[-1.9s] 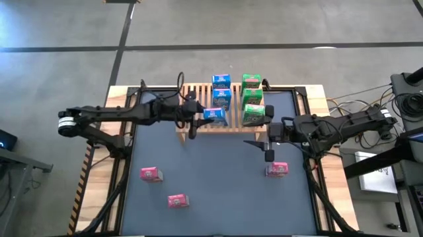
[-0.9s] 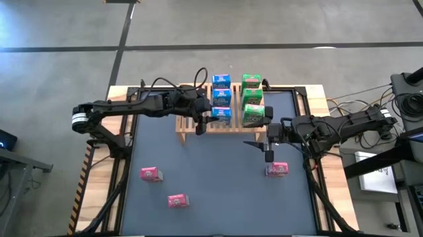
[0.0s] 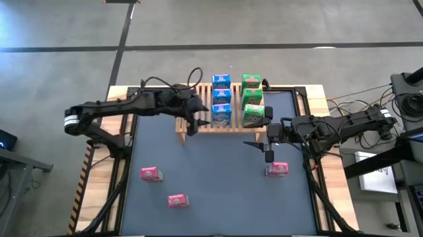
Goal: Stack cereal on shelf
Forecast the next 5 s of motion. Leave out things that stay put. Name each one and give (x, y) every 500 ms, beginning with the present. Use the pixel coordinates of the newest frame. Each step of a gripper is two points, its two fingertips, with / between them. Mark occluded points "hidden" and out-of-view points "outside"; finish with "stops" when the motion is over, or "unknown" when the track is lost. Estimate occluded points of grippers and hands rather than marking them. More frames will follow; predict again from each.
pink cereal box: (151, 174) (151, 174) (151, 174) (151, 174) (152, 175) (152, 176) (151, 175) (152, 175) (152, 175) (152, 175) (162, 154)
robot's left gripper: (209, 111)/(209, 122) (178, 128)/(181, 139) (161, 157)/(163, 168) (151, 165)/(153, 177) (147, 167)/(150, 178) (148, 168)/(151, 179) (151, 168)/(153, 180) (148, 164)/(152, 179) (146, 163)/(150, 177) (147, 167)/(149, 177) (152, 163)/(154, 171)

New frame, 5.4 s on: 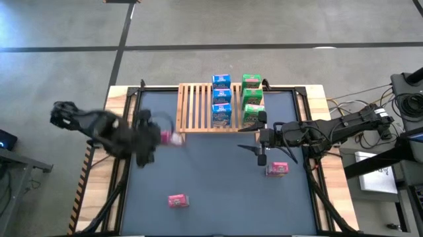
pink cereal box: (170, 138) (179, 96) (184, 87) (189, 84) stops
robot's left gripper: (162, 133)/(163, 142) (172, 85)/(174, 93) (183, 76)/(183, 84) (187, 77)/(187, 84) (188, 77)/(188, 86) (176, 72)/(178, 82) (179, 114)/(178, 125) (186, 143)/(184, 154) (192, 147)/(190, 158) (197, 150)/(195, 161) (197, 150)/(195, 161)
robot's right gripper: (237, 145)/(238, 132) (237, 145)/(237, 132) (237, 145)/(238, 132) (237, 145)/(238, 132) (238, 145)/(238, 132) (246, 144)/(247, 131) (265, 163)/(264, 151) (279, 173)/(279, 162) (279, 175)/(279, 158) (277, 176)/(278, 163) (274, 175)/(274, 169)

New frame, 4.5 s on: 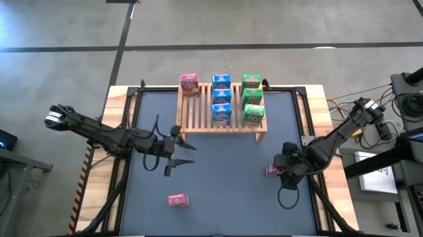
pink cereal box: (276, 170) (272, 173) (243, 155) (222, 147) (217, 146) (217, 146) (216, 146) (205, 135) (190, 115) (186, 103) (191, 101)
robot's left gripper: (197, 150)/(195, 161) (197, 150)/(195, 161) (197, 137)/(197, 148) (202, 130)/(203, 148) (208, 134)/(209, 153) (209, 141)/(209, 157) (210, 139)/(211, 150) (199, 133)/(200, 141) (179, 115)/(179, 122) (180, 105)/(182, 110) (187, 102)/(188, 107)
robot's right gripper: (277, 176)/(278, 163) (274, 175)/(274, 169) (251, 157)/(251, 149) (224, 147)/(223, 140) (219, 149)/(218, 142) (218, 149)/(218, 142) (218, 150)/(218, 142) (227, 156)/(225, 141) (252, 181)/(245, 165) (275, 173)/(269, 156) (274, 173)/(268, 157)

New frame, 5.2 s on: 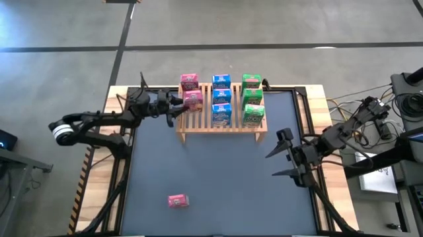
pink cereal box: (178, 201) (178, 201) (178, 201) (178, 201) (178, 201) (179, 200) (179, 199) (179, 198) (183, 190) (184, 143) (188, 122)
robot's left gripper: (188, 102)/(189, 107) (186, 100)/(187, 108) (173, 103)/(174, 114) (168, 139)/(166, 153) (162, 177)/(162, 193) (170, 191)/(171, 206) (170, 193)/(172, 208) (171, 194)/(173, 206) (177, 187)/(178, 194) (178, 138)/(179, 146) (182, 114)/(183, 122)
robot's right gripper: (272, 174)/(266, 159) (272, 175)/(266, 159) (271, 174)/(265, 158) (270, 172)/(264, 157) (270, 172)/(265, 156) (268, 172)/(263, 156) (266, 173)/(261, 157) (266, 173)/(261, 157) (266, 173)/(261, 157) (265, 174)/(260, 158) (260, 177)/(255, 162)

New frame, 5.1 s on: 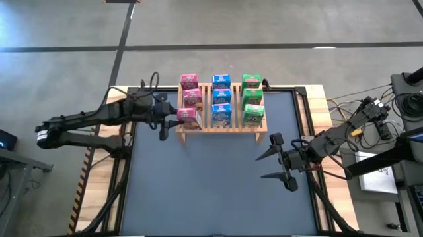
robot's left gripper: (184, 114)/(184, 122) (185, 110)/(186, 117) (182, 110)/(184, 120) (169, 116)/(169, 125) (163, 127)/(163, 127) (167, 134)/(167, 134) stops
robot's right gripper: (261, 177)/(256, 161) (260, 177)/(255, 162) (260, 177)/(256, 162) (277, 157)/(274, 142) (281, 143)/(281, 131) (270, 153)/(270, 150) stops

